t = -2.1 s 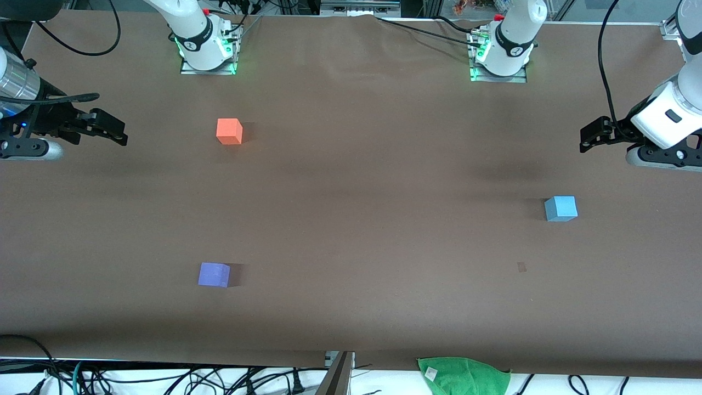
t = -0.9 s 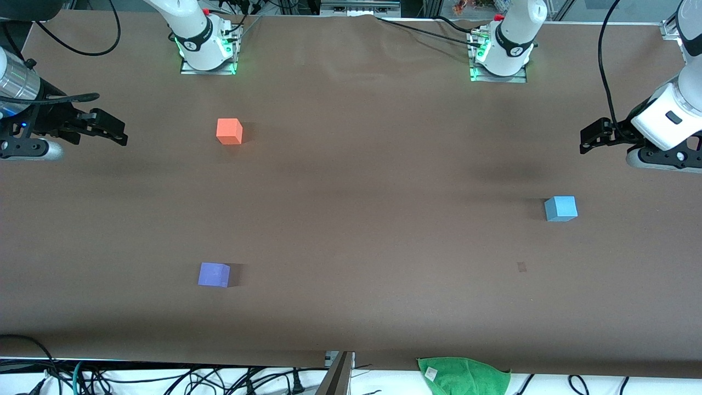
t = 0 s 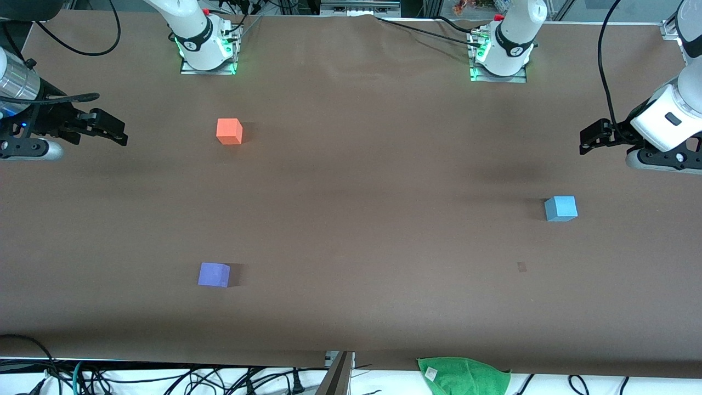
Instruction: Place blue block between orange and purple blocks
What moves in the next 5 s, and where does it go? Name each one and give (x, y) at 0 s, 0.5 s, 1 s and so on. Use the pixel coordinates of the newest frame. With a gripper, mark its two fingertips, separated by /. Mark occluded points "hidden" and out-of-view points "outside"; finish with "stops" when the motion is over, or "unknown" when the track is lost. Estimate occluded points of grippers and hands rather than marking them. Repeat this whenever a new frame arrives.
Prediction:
robot's left gripper: (582, 150)/(625, 155) (582, 151)/(625, 155) (579, 149)/(622, 153) (588, 177)/(627, 178) (564, 206)/(598, 207) (556, 206)/(587, 210) (549, 205)/(579, 208) (545, 208)/(571, 211) (549, 210)/(567, 212) (539, 202)/(558, 204) (478, 189)/(498, 192)

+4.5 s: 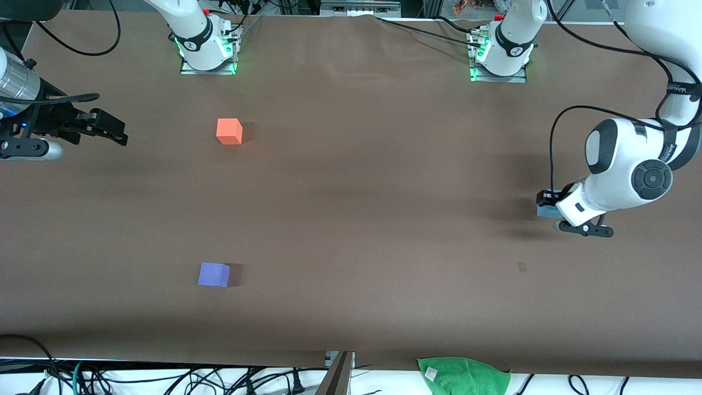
light blue block: (552, 204) hidden hidden hidden hidden (383, 191) stops
robot's left gripper: (540, 202)/(559, 205) (481, 190)/(501, 193) (398, 184)/(416, 185) (374, 191)/(391, 192) (368, 192)/(395, 193) (387, 178)/(419, 179) (479, 180)/(518, 182) (565, 185)/(606, 183) (584, 185)/(625, 185) (577, 155)/(619, 156) (577, 150)/(619, 150)
robot's right gripper: (81, 140)/(124, 141) (80, 140)/(123, 142) (79, 141)/(122, 142) (80, 145)/(123, 147) (93, 155)/(134, 157) (121, 164)/(160, 165) (212, 181)/(247, 181) (315, 188)/(346, 192) (361, 177)/(390, 183) (371, 179)/(399, 182) (370, 181)/(399, 184)

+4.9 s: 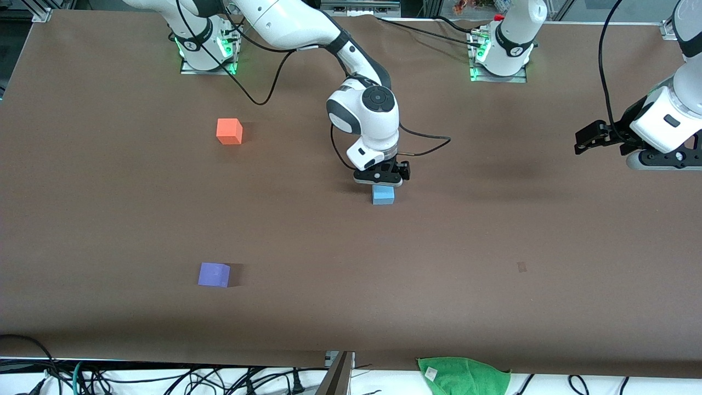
light blue block: (383, 191) (383, 191) (383, 191) (370, 197) (351, 207) (271, 212) (225, 199) stops
robot's right gripper: (370, 181)/(398, 184) (369, 184)/(397, 186) (370, 186)/(398, 188) (373, 191)/(390, 192) (344, 205)/(361, 206) (258, 214)/(275, 215) (209, 196)/(225, 197) (211, 194)/(226, 196) (212, 195)/(229, 198) (205, 193)/(232, 197) (183, 170)/(213, 171)

